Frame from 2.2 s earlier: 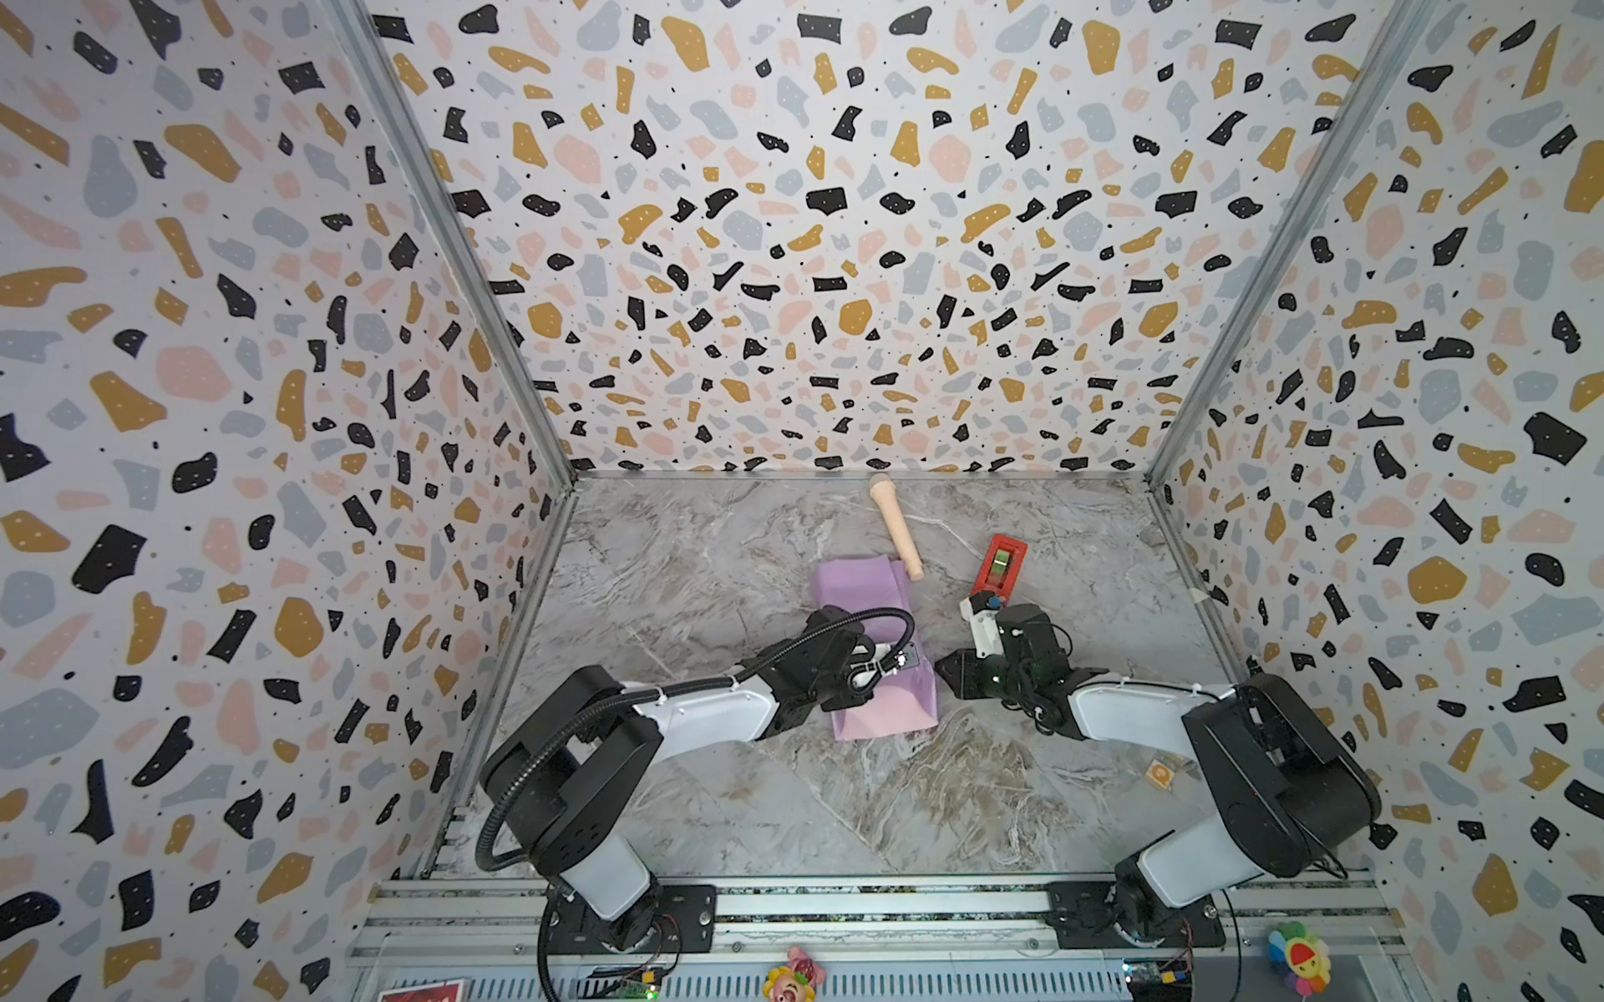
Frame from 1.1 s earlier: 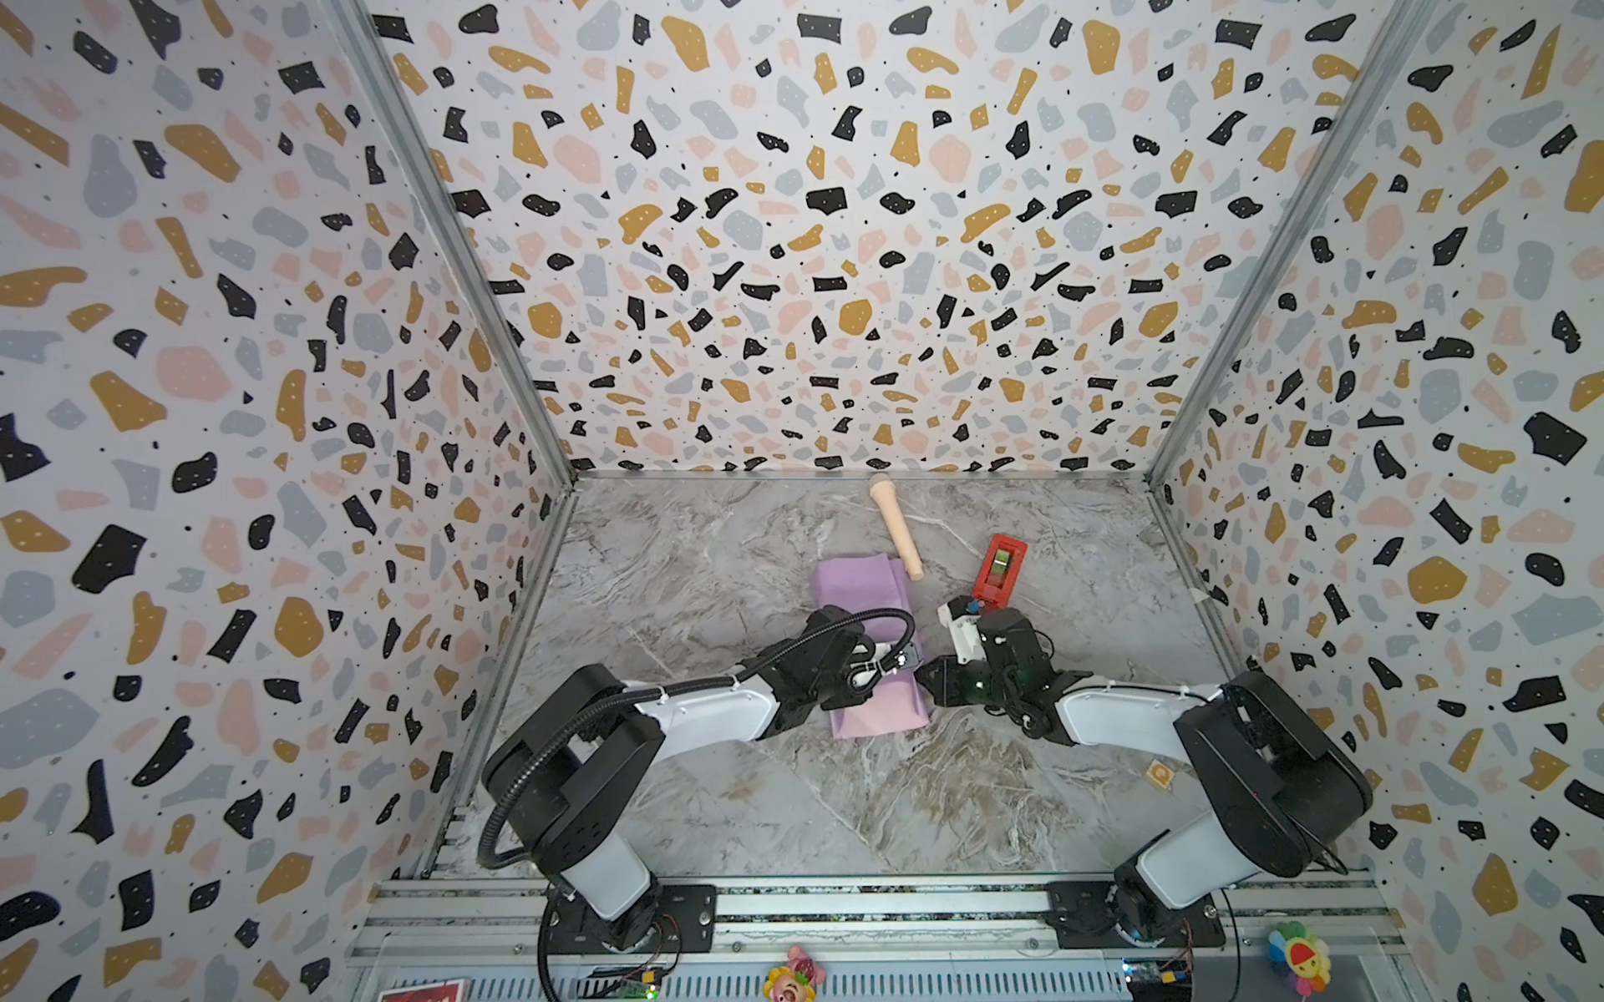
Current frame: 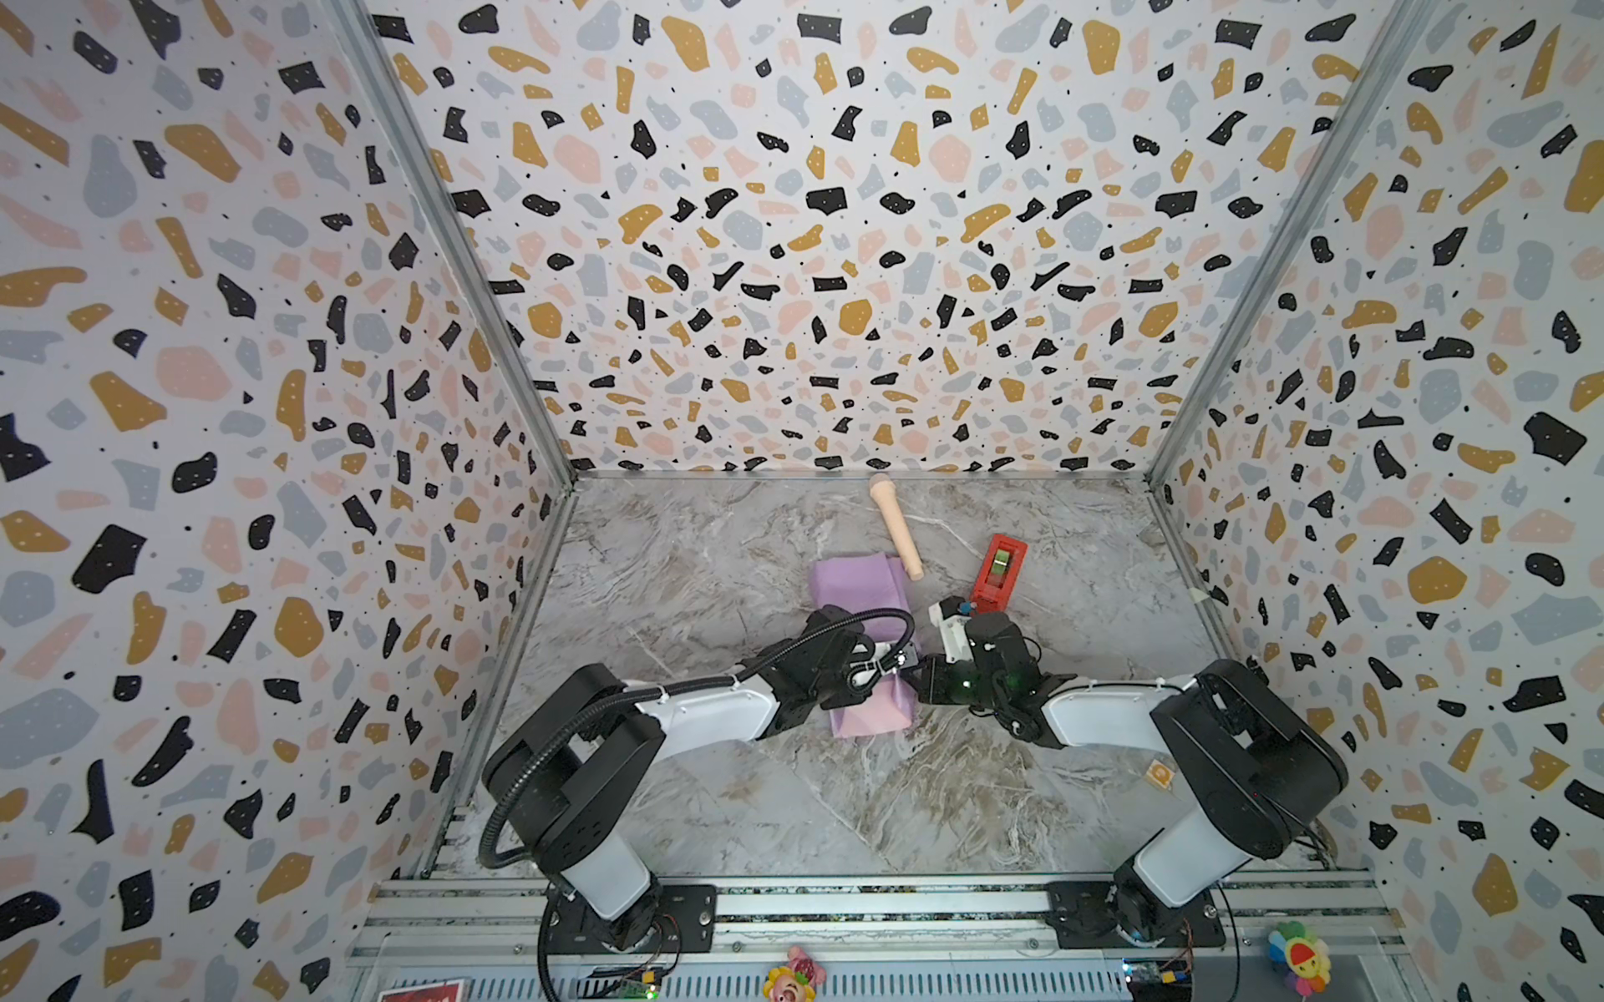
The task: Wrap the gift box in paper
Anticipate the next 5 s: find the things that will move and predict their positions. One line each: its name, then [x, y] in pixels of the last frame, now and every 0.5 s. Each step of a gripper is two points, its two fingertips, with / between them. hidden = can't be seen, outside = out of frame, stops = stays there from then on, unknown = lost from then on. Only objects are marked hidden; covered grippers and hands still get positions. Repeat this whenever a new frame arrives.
robot's right gripper: [899, 670]/[901, 670] [896, 669]/[898, 669] [891, 676]/[893, 676] [889, 679]/[891, 678] [881, 683]/[883, 682] [879, 677]/[881, 677] [896, 674]/[897, 673] [900, 676]/[901, 676] [894, 692]/[894, 692] [885, 714]/[885, 714] [895, 698]/[896, 698]

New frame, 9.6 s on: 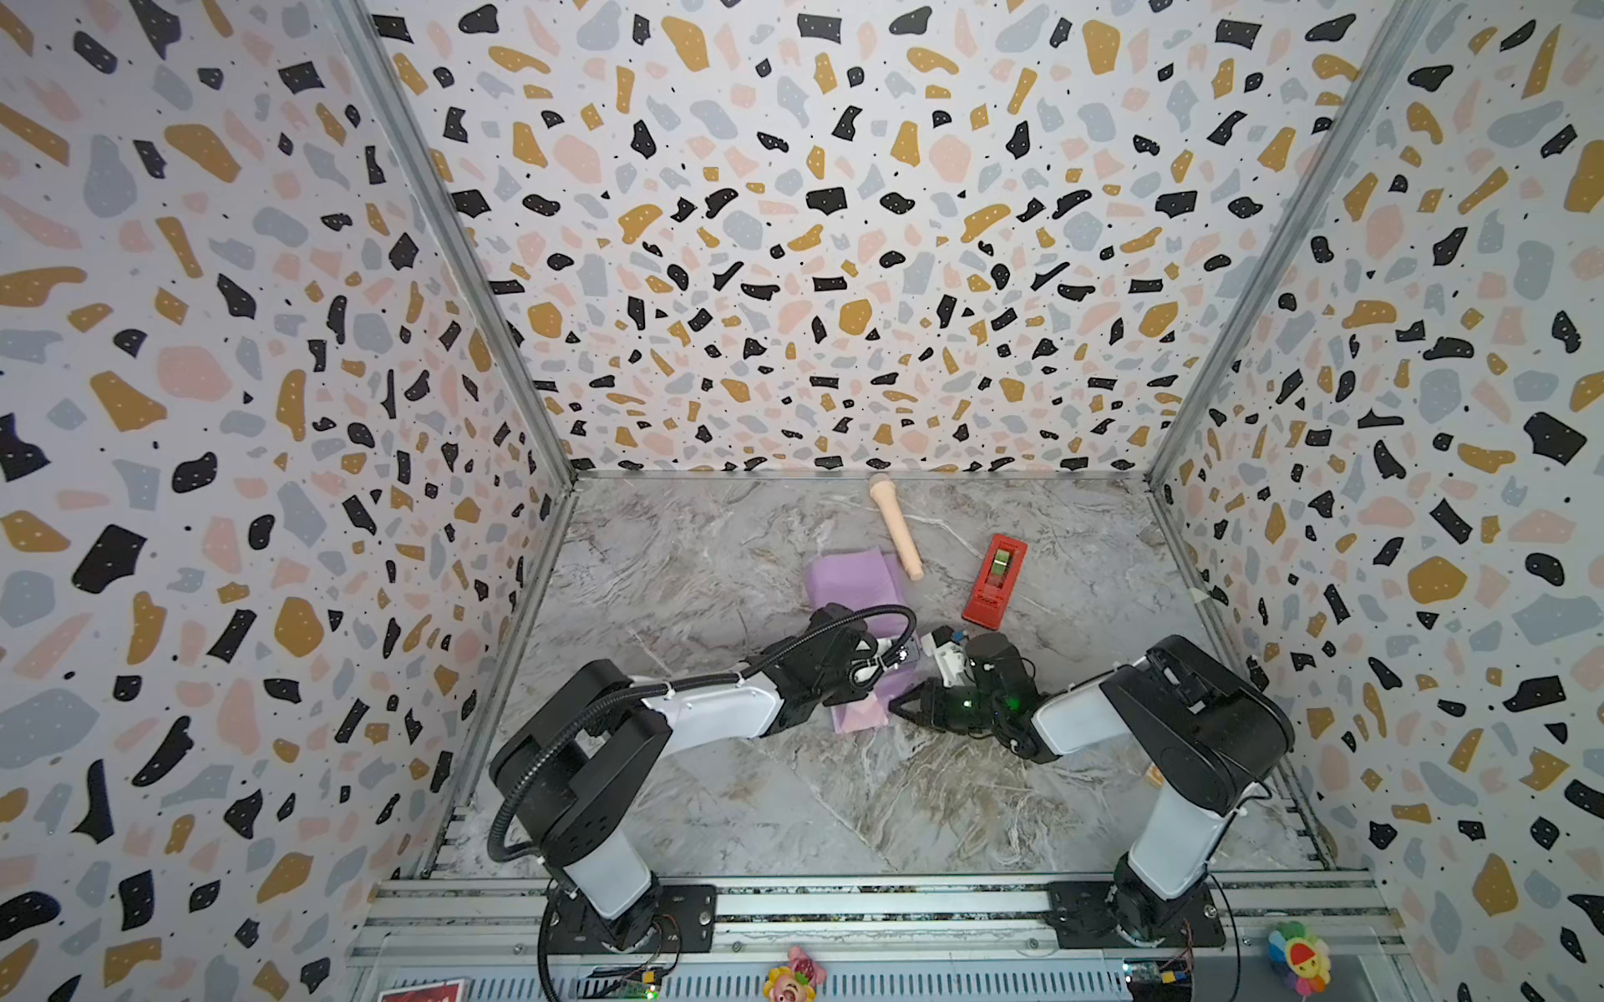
robot's left gripper: [856, 634]/[865, 664] [856, 633]/[865, 663] [856, 633]/[865, 663] [856, 633]/[865, 663] [856, 633]/[865, 663] [856, 633]/[865, 663] [856, 633]/[865, 663] [856, 632]/[865, 662] [869, 620]/[885, 657] [792, 584]/[825, 588] [833, 623]/[855, 620]
robot's right gripper: [893, 702]/[893, 702] [902, 688]/[902, 688] [905, 686]/[905, 686] [907, 684]/[907, 684] [900, 690]/[900, 690] [893, 703]/[893, 703] [890, 717]/[890, 717] [890, 727]/[890, 727] [944, 662]/[946, 664] [902, 607]/[921, 614] [892, 623]/[911, 629]

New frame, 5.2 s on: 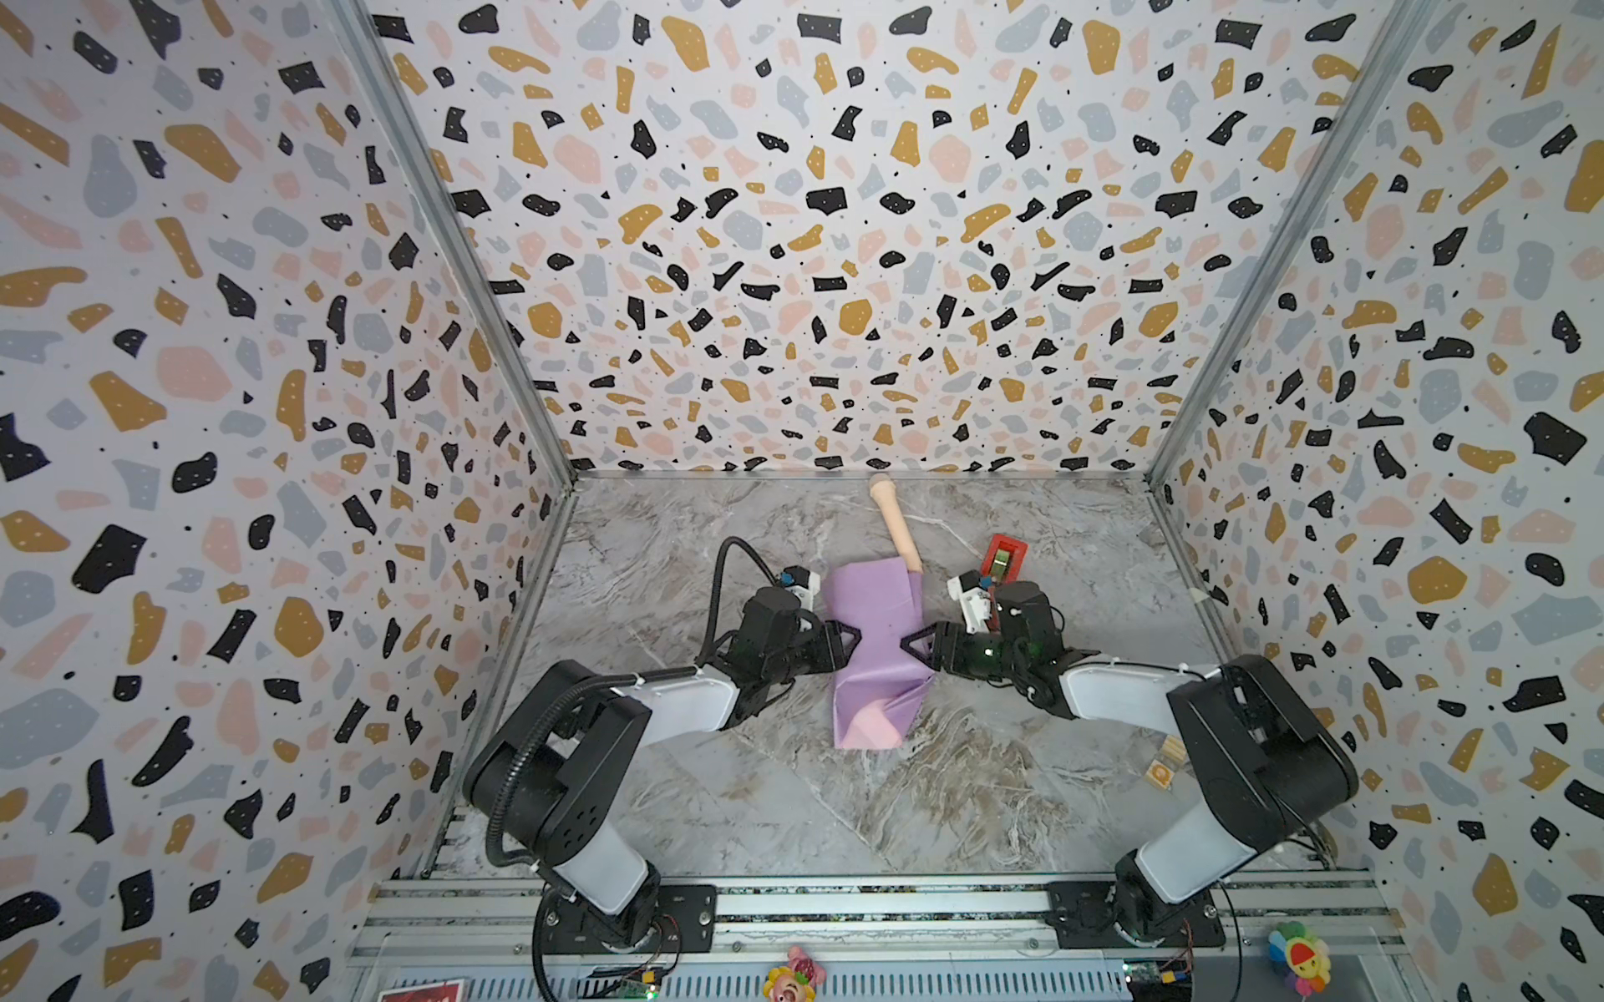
robot's left gripper: [840, 638]/[861, 636] [793, 640]/[815, 640] [808, 710]/[816, 711] [816, 712]/[822, 713] [828, 717]/[832, 718] [835, 706]/[838, 707] [838, 708]/[841, 709] [811, 693]/[831, 697] [798, 697]/[826, 701] stops
robot's right gripper: [902, 644]/[920, 650] [929, 662]/[961, 656] [868, 677]/[887, 665] [874, 675]/[887, 666] [884, 668]/[894, 663] [885, 668]/[893, 663] [885, 667]/[893, 663] [881, 668]/[892, 662] [879, 691]/[904, 660] stops

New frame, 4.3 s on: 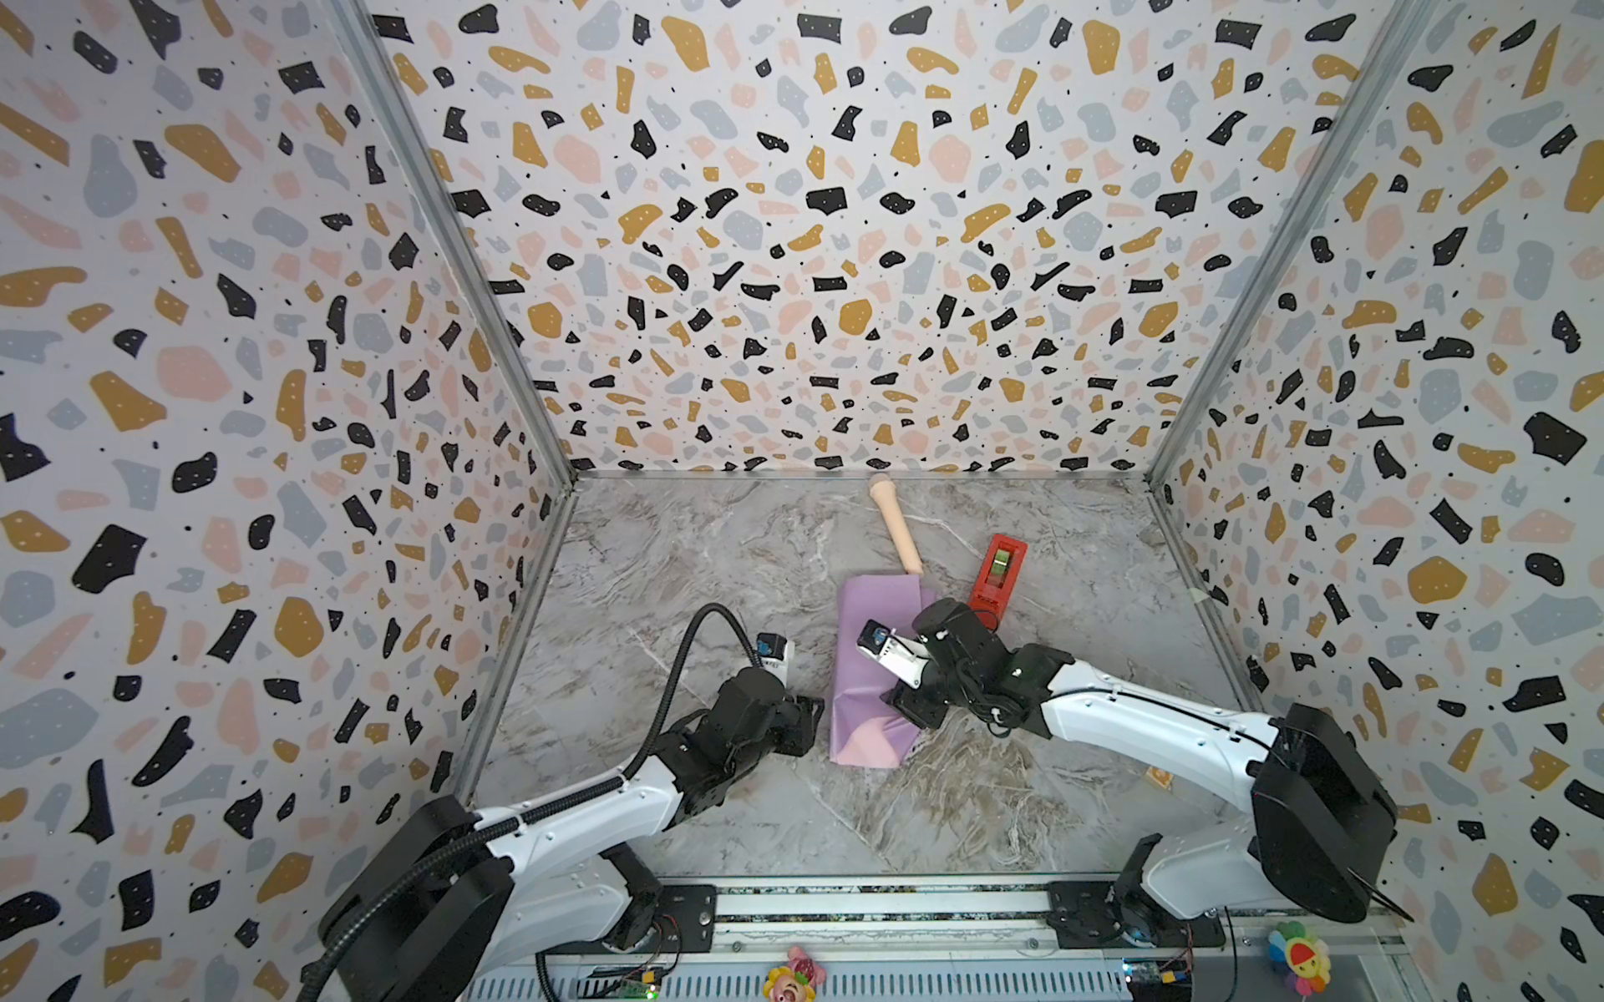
robot's left gripper: [795, 699]/[823, 702] [797, 706]/[824, 710] [810, 707]/[834, 710] [800, 691]/[813, 692] [835, 702]/[836, 703] [840, 701]/[841, 701] [846, 705]/[847, 706] [835, 702]/[835, 702] [841, 692]/[841, 692] [847, 695]/[847, 695] [857, 697]/[858, 698]

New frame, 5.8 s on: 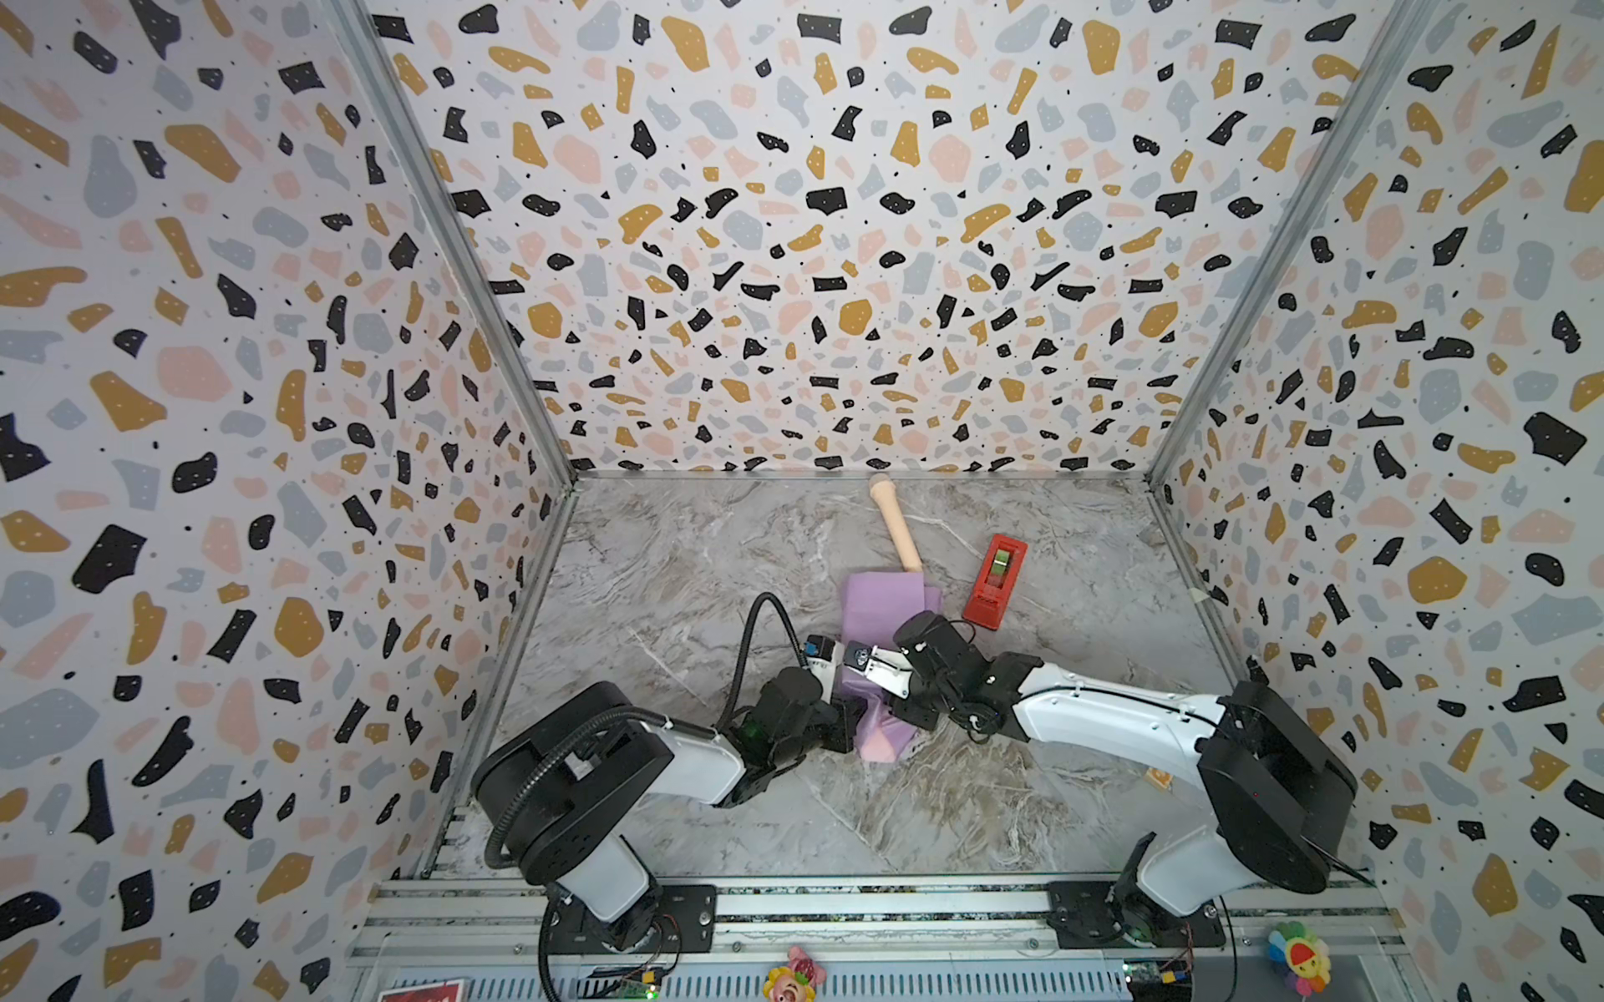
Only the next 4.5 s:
robot's left gripper: [863, 702]/[867, 703] [867, 707]/[873, 708] [869, 712]/[871, 712] [871, 708]/[874, 709] [870, 708]/[871, 708] [865, 715]/[866, 716] [866, 720]/[867, 720] [873, 741]/[874, 741] [878, 751]/[878, 751] [864, 725]/[866, 727]

